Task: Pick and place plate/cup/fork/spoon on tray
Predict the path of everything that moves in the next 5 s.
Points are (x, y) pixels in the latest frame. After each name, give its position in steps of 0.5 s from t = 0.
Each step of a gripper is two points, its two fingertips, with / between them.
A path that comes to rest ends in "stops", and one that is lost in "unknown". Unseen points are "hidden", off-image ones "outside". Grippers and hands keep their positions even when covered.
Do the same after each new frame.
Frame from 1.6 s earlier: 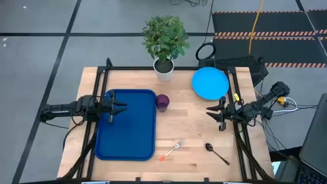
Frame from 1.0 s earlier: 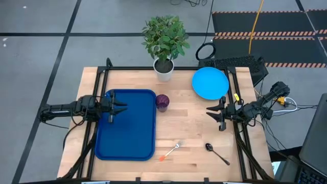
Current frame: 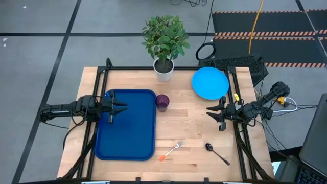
robot's left gripper: (128, 106)/(128, 109) (128, 105)/(128, 108) (127, 104)/(127, 107) (127, 102)/(127, 105) (126, 99)/(127, 102) (123, 98)/(123, 101) (121, 97)/(120, 100) (117, 75)/(118, 78) (144, 81)/(145, 84) (155, 86)/(156, 89) (156, 90)/(156, 93)
robot's right gripper: (206, 114)/(206, 110) (206, 114)/(206, 110) (206, 114)/(206, 110) (206, 113)/(207, 110) (208, 112)/(208, 108) (211, 109)/(211, 105) (217, 101)/(217, 98) (219, 97)/(221, 93) (208, 87)/(211, 83) (204, 81)/(209, 77) (201, 78)/(208, 74)

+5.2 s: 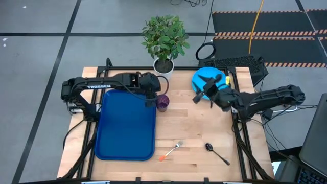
robot's left gripper: (156, 90)/(156, 93) (158, 91)/(158, 94) (153, 91)/(154, 97) (155, 91)/(157, 99) (156, 94)/(158, 101) (161, 93)/(161, 93) (160, 95)/(160, 96) (158, 90)/(160, 97) (157, 92)/(158, 97) (159, 95)/(159, 95) (161, 92)/(161, 92)
robot's right gripper: (192, 81)/(197, 76) (187, 84)/(191, 78) (187, 79)/(190, 73) (187, 79)/(190, 73) (187, 79)/(190, 73) (188, 77)/(192, 71) stops

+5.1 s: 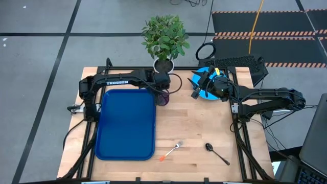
purple cup: (162, 98) (154, 96) (150, 93) (148, 93) (147, 94) stops
robot's left gripper: (160, 92)/(160, 92) (152, 90)/(152, 90) (146, 87)/(146, 87) (146, 87)/(146, 87) (143, 88)/(143, 89) (142, 86)/(144, 90) (139, 83)/(141, 89) (139, 82)/(141, 88) (142, 84)/(143, 90) (131, 109)/(131, 115) (135, 116)/(134, 122)
robot's right gripper: (188, 77)/(192, 71) (189, 77)/(193, 71) (189, 77)/(194, 71) (189, 77)/(193, 71) (189, 77)/(194, 72) (189, 77)/(194, 72) (189, 77)/(193, 71) (189, 77)/(193, 71) (189, 76)/(193, 71) (182, 89)/(185, 83) (173, 119)/(172, 112)

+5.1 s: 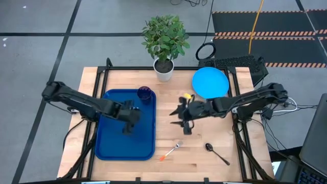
robot's left gripper: (137, 116)/(136, 122) (137, 118)/(137, 125) (133, 128)/(133, 134) (129, 132)/(128, 138) (122, 141)/(122, 147) (119, 143)/(118, 149) (116, 150)/(115, 156) (113, 150)/(113, 156) (114, 150)/(113, 156) (114, 149)/(114, 156) (116, 148)/(116, 154)
robot's right gripper: (170, 123)/(169, 116) (168, 144)/(166, 138) (172, 153)/(170, 147) (171, 152)/(169, 146) (171, 152)/(169, 146) (170, 152)/(169, 145) (171, 152)/(169, 145) (172, 151)/(170, 144) (172, 150)/(170, 144) (173, 152)/(171, 146) (173, 150)/(173, 149)

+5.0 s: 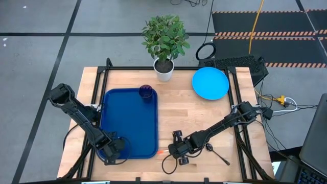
dark blue tray: (128, 124) (132, 123) (133, 123) (133, 123) (131, 125) (131, 125) (131, 125) (131, 125) (131, 125) (133, 125) (137, 125)
fork with orange handle: (170, 150) (175, 148) (180, 142) (181, 140) (182, 139) (183, 136) (185, 134) stops
robot's left gripper: (116, 148)/(116, 154) (122, 150)/(122, 156) (130, 150)/(130, 156) (122, 157)/(121, 163) (113, 152)/(112, 159) (105, 152)/(104, 159) (97, 145)/(97, 151) (100, 146)/(103, 152) (99, 140)/(103, 145) (97, 138)/(100, 142) (103, 144)/(105, 147)
robot's right gripper: (173, 150)/(173, 149) (179, 147)/(179, 147) (185, 141)/(185, 141) (186, 140)/(186, 140) (186, 138)/(186, 138) (188, 134)/(188, 134) stops

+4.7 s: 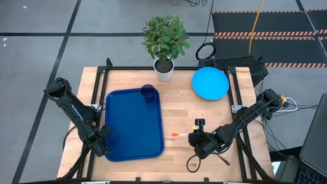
purple cup: (149, 94) (150, 93) (152, 91) (156, 89) (156, 89) (156, 89) (156, 89) (156, 88) (145, 84) (143, 87) (137, 90)
dark blue tray: (134, 125) (140, 125) (146, 126) (156, 124) (156, 124) (157, 124) (157, 123) (157, 123) (152, 118) stops
robot's left gripper: (99, 140)/(102, 145) (109, 146)/(110, 149) (119, 144)/(120, 147) (134, 144)/(133, 147) (127, 139)/(125, 142) (130, 129)/(127, 134) (131, 128)/(127, 133) (131, 130)/(130, 132) (133, 133)/(132, 135) (137, 137)/(136, 139) (141, 141)/(141, 144)

